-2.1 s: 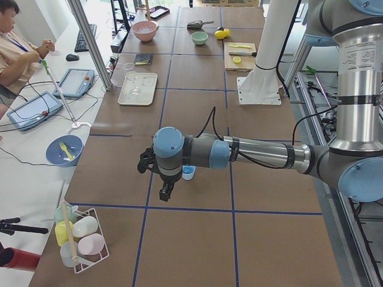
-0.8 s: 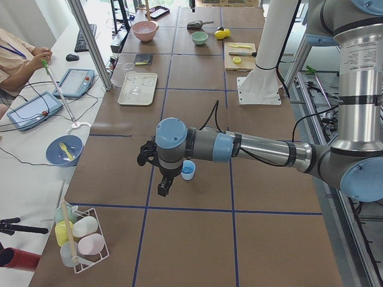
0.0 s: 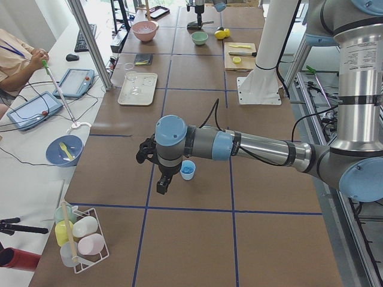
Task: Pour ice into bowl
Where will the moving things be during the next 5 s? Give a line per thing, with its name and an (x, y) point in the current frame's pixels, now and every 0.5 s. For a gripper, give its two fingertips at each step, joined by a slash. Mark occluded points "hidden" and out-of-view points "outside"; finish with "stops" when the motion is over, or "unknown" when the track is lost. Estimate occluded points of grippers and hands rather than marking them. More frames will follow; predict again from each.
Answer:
green bowl: (199, 38) (199, 38) (199, 38) (194, 41) (189, 53) (190, 74) (191, 95) stops
robot's left gripper: (165, 190)/(175, 171) (165, 190)/(175, 170) (165, 190)/(175, 170) (165, 190)/(175, 170) (165, 189)/(175, 170) (160, 185)/(171, 167) (160, 185)/(173, 167) (161, 185)/(175, 168) (161, 172)/(173, 156) (171, 168)/(178, 151) (185, 175)/(190, 157)
robot's right gripper: (200, 32)/(200, 27) (201, 36)/(200, 32) (200, 38)/(200, 36) (196, 35)/(196, 35) (192, 53)/(192, 53) (195, 81)/(195, 81) (197, 93)/(197, 93) (193, 89)/(195, 87) (183, 55)/(190, 54) (182, 46)/(189, 45) (182, 46)/(189, 46)

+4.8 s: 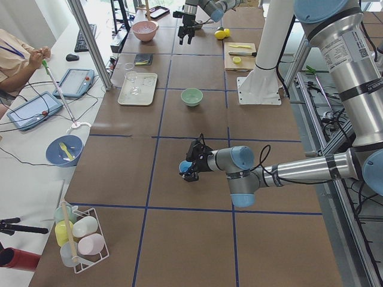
robot's left gripper: (181, 173)/(187, 156) (188, 180)/(191, 162) (193, 179)/(195, 162) (199, 181)/(202, 165) (199, 181)/(202, 165) (197, 180)/(200, 165) (194, 181)/(196, 166) (188, 177)/(190, 163) (182, 175)/(183, 160) (180, 175)/(180, 161) (178, 176)/(179, 162)

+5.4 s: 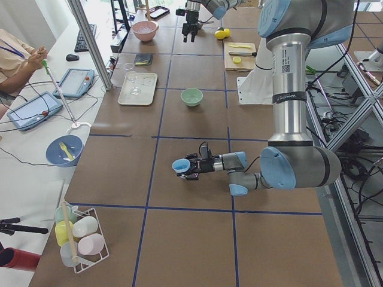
light blue cup: (181, 168) (186, 146) (191, 124) (193, 110) (193, 103) (193, 97) (191, 94) (190, 93) (189, 93) (189, 97) (191, 113)
robot's left gripper: (177, 174)/(177, 163) (176, 149)/(178, 140) (180, 121)/(185, 117) (188, 106)/(193, 105) (188, 94)/(192, 97) (187, 91)/(191, 98) (185, 89)/(189, 98) (184, 88)/(186, 98) (184, 86)/(185, 96) (182, 89)/(186, 97) (184, 110)/(189, 112)

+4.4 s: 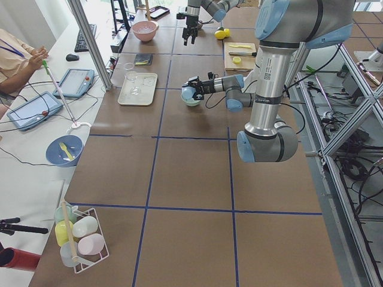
light blue cup: (189, 93) (190, 110) (192, 126) (189, 137) (187, 147) (186, 157) (185, 160) (185, 162) (185, 162) stops
robot's left gripper: (182, 87)/(185, 96) (184, 105)/(188, 109) (186, 129)/(189, 126) (184, 143)/(186, 136) (182, 153)/(182, 145) (181, 164)/(180, 154) (180, 168)/(179, 158) (180, 169)/(179, 158) (181, 168)/(180, 157) (182, 169)/(181, 159) (184, 171)/(184, 157)

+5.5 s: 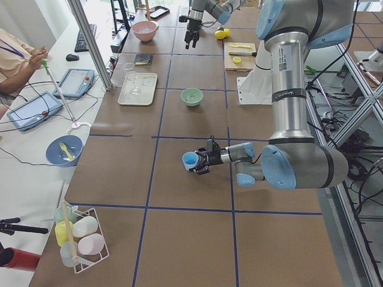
green bowl: (191, 97) (191, 97) (191, 97) (191, 97) (191, 97) (192, 97) (192, 97) (192, 87) (192, 70) (192, 54) (194, 43)
robot's left gripper: (189, 170)/(191, 156) (196, 169)/(201, 157) (205, 171)/(214, 160) (206, 175)/(214, 161) (195, 171)/(203, 156) (188, 168)/(197, 152) (187, 167)/(197, 151) (187, 166)/(196, 151) (188, 167)/(197, 152) (189, 180)/(196, 164) (174, 189)/(182, 172)
robot's right gripper: (188, 51)/(194, 49) (189, 51)/(195, 50) (191, 55)/(196, 53) (196, 63)/(201, 62) (193, 80)/(199, 77) (190, 94)/(195, 88) (192, 97)/(196, 91) (195, 93)/(196, 92) (196, 78)/(196, 77) (194, 54)/(195, 54) (196, 39)/(197, 38)

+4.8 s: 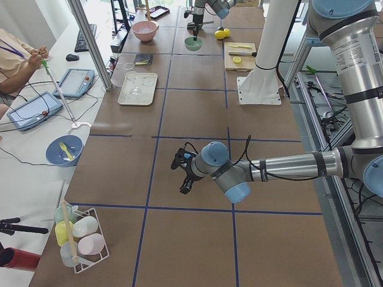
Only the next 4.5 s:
robot's left gripper: (182, 189)/(189, 171) (167, 187)/(176, 170) (166, 185)/(175, 168) (166, 184)/(175, 167) (172, 182)/(182, 165) (172, 187)/(181, 168) (163, 180)/(171, 160) (155, 182)/(165, 163) (170, 192)/(177, 172) (171, 199)/(178, 179)
robot's right gripper: (196, 42)/(196, 42) (198, 38)/(198, 38) (199, 40)/(199, 40) (198, 36)/(199, 34) (195, 25)/(196, 22) (193, 12)/(192, 8) (192, 6)/(191, 2) stops

